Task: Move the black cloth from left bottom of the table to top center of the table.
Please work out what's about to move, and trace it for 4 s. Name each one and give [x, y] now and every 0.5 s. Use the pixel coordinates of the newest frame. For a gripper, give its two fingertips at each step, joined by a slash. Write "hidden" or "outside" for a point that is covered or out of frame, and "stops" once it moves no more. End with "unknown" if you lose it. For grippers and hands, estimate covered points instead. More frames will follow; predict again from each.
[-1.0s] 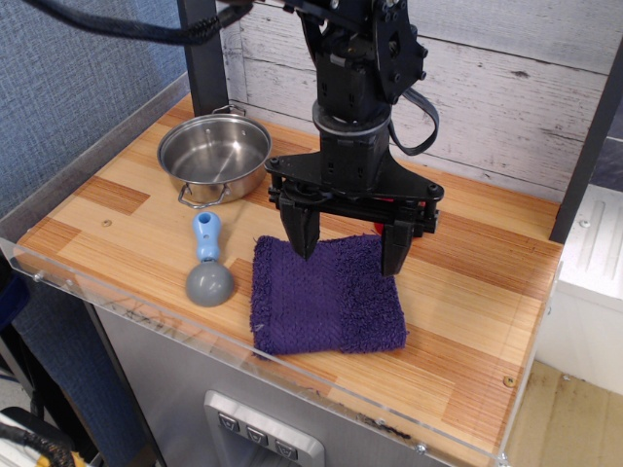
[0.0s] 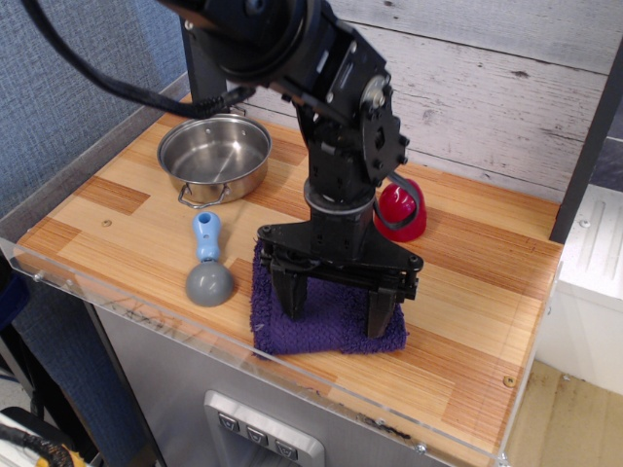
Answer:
dark purple cloth: [326, 295] [326, 293] [323, 276] [315, 246] [307, 211] [319, 190] [320, 183] [318, 188] [318, 188]
steel pot: [214, 159] [214, 159] [214, 159] [214, 159] [211, 150] [209, 150] [198, 152] stops
red plastic cup: [401, 210] [401, 210] [401, 210] [401, 210] [401, 210] [415, 206] stops
black robot gripper: [293, 317]/[376, 337] [296, 317]/[376, 333] [295, 300]/[372, 312] [288, 268]/[362, 276] [282, 232]/[353, 236] [297, 206]/[365, 207] [300, 197]/[368, 198] [296, 187]/[368, 187] [295, 125]/[371, 123]

